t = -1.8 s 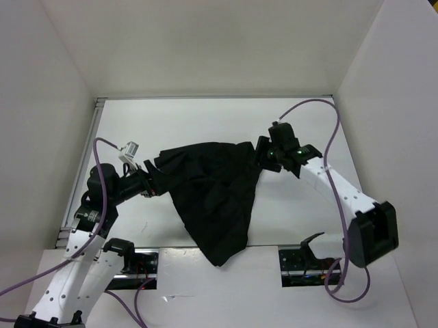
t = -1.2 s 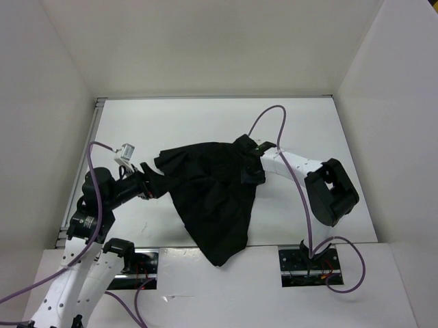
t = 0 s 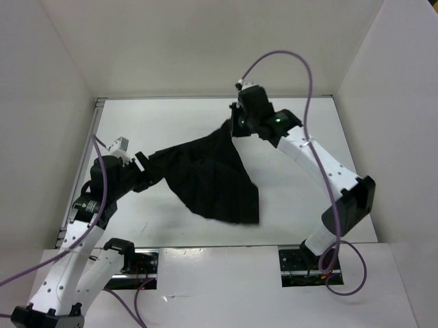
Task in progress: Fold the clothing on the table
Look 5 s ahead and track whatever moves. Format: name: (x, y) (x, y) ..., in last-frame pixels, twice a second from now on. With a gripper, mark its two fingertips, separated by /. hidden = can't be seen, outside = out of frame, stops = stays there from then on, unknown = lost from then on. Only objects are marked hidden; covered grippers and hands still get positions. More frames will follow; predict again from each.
black pleated skirt: (209, 177) (210, 171) (213, 168) (222, 177) (232, 188) (241, 193) (246, 189) stops
robot's left gripper: (156, 176)/(167, 170) (142, 171)/(156, 163) (140, 173)/(154, 164) (140, 178)/(154, 170) (140, 179)/(154, 170) (144, 178)/(158, 170) (161, 176)/(174, 172) (215, 172)/(228, 180) (242, 175)/(251, 186) (251, 188)/(259, 201) (256, 192)/(263, 203)
robot's right gripper: (229, 131)/(229, 131) (198, 120)/(198, 120) (272, 102)/(272, 102) (237, 130)/(237, 130) (253, 114)/(253, 114) (239, 127)/(239, 127) (243, 124)/(249, 125) (266, 104)/(279, 107) (294, 120)/(308, 125) (307, 116)/(322, 123) (309, 116)/(325, 124)

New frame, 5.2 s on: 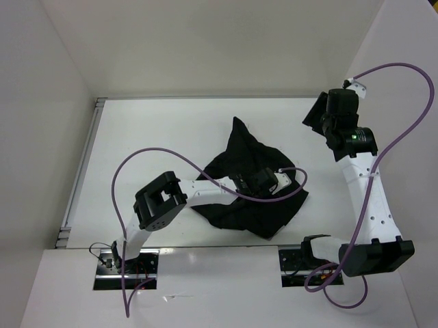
black pleated skirt: (246, 189) (246, 188) (258, 195) (248, 191) (231, 182) (212, 178) (207, 179) (210, 184) (213, 186) (213, 188) (215, 172)
robot's left gripper: (256, 194)/(262, 203) (260, 196)/(260, 196) (252, 170)/(252, 170) (201, 149)/(201, 149) (174, 154)/(174, 154) (171, 135)/(171, 135) (175, 135)/(175, 135) (175, 144)/(175, 144) (176, 147)/(176, 147) (176, 147)/(176, 147) (168, 135)/(168, 135)
robot's right gripper: (310, 116)/(325, 125) (312, 116)/(327, 124) (298, 132)/(311, 140) (285, 150)/(290, 153) (266, 174)/(270, 175) (251, 196)/(254, 196) (239, 148)/(249, 149) (245, 142)/(252, 144) (243, 137)/(248, 139) (240, 139)/(241, 139) (258, 120)/(258, 120)

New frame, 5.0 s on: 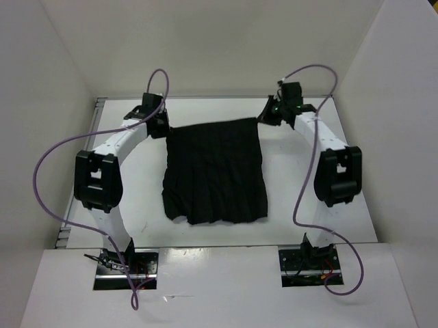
black pleated skirt: (215, 172) (225, 157) (227, 163) (221, 140) (216, 116) (224, 199) (222, 146) (218, 156) (216, 191) (211, 202) (208, 209)
robot's left gripper: (168, 135)/(168, 135) (173, 132)/(173, 132) (174, 134)/(174, 134) (166, 82)/(166, 82) (162, 113)/(162, 113) (160, 134)/(160, 134) (170, 108)/(170, 108) (167, 124)/(167, 124) (168, 179)/(168, 179) (164, 183)/(164, 183) (159, 197)/(159, 197)
robot's right gripper: (258, 120)/(258, 120) (267, 118)/(267, 118) (277, 117)/(277, 117) (291, 74)/(291, 74) (297, 100)/(297, 100) (296, 126)/(296, 126) (271, 98)/(271, 98) (272, 114)/(272, 114) (270, 176)/(270, 176) (267, 182)/(267, 182) (261, 185)/(261, 185)

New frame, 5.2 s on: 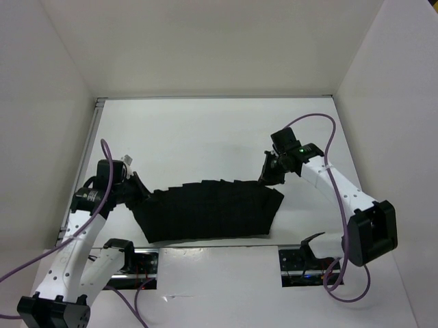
black pleated skirt: (207, 211) (207, 212) (208, 211) (209, 210) (215, 203) (214, 171) (203, 164) (203, 164) (203, 164) (203, 164) (215, 168)
robot's left gripper: (157, 200)/(157, 200) (151, 202)/(160, 196) (161, 190)/(161, 190) (172, 208)/(172, 208) (184, 201)/(184, 201) (183, 157)/(183, 157) (160, 139)/(171, 134) (138, 150)/(153, 142) (138, 157)/(151, 148) (150, 156)/(159, 146) (164, 161)/(166, 159)
robot's right gripper: (258, 184)/(258, 184) (254, 181)/(254, 181) (249, 162)/(251, 163) (238, 196)/(238, 196) (232, 195)/(234, 196) (243, 154)/(246, 156) (242, 152)/(256, 158) (242, 172)/(256, 180) stops

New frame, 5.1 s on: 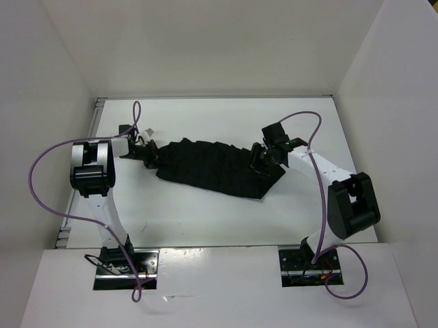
black pleated skirt: (218, 169) (217, 168) (216, 168) (215, 167) (215, 164) (215, 161) (216, 158) (219, 156) (221, 156) (219, 160) (216, 163)
robot's left gripper: (171, 165)/(171, 165) (171, 166)/(171, 166) (172, 164)/(172, 164) (171, 152)/(171, 152) (171, 151)/(171, 151) (187, 143)/(187, 143) (197, 145)/(197, 145) (197, 140)/(197, 140) (201, 142)/(201, 142) (221, 156)/(221, 156) (228, 162)/(234, 159)
robot's right gripper: (242, 173)/(249, 176) (215, 190)/(215, 190) (206, 185)/(206, 185) (205, 185)/(205, 185) (208, 189)/(208, 189) (196, 183)/(196, 183) (202, 168)/(204, 168) (245, 161)/(256, 167) (249, 174)/(251, 176) (236, 174)/(236, 174) (235, 174)/(235, 174)

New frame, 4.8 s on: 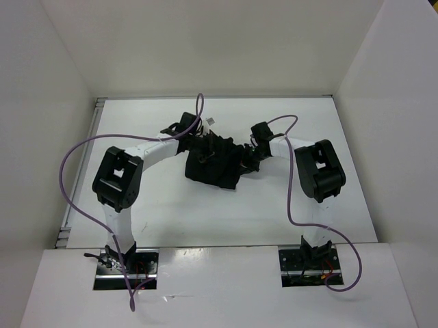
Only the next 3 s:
black pleated skirt: (217, 163) (220, 163) (226, 162) (225, 162) (225, 162) (227, 163) (228, 165)
robot's left gripper: (225, 163)/(225, 163) (233, 158)/(240, 153) (202, 133)/(209, 128) (205, 158)/(211, 154) (202, 162)/(209, 158) (195, 166)/(203, 162) (183, 160)/(194, 157)
robot's right gripper: (235, 174)/(235, 174) (237, 173)/(237, 173) (248, 147)/(249, 148) (244, 172)/(245, 173) (245, 161)/(249, 163) (230, 185)/(233, 187) (239, 146)/(247, 148)

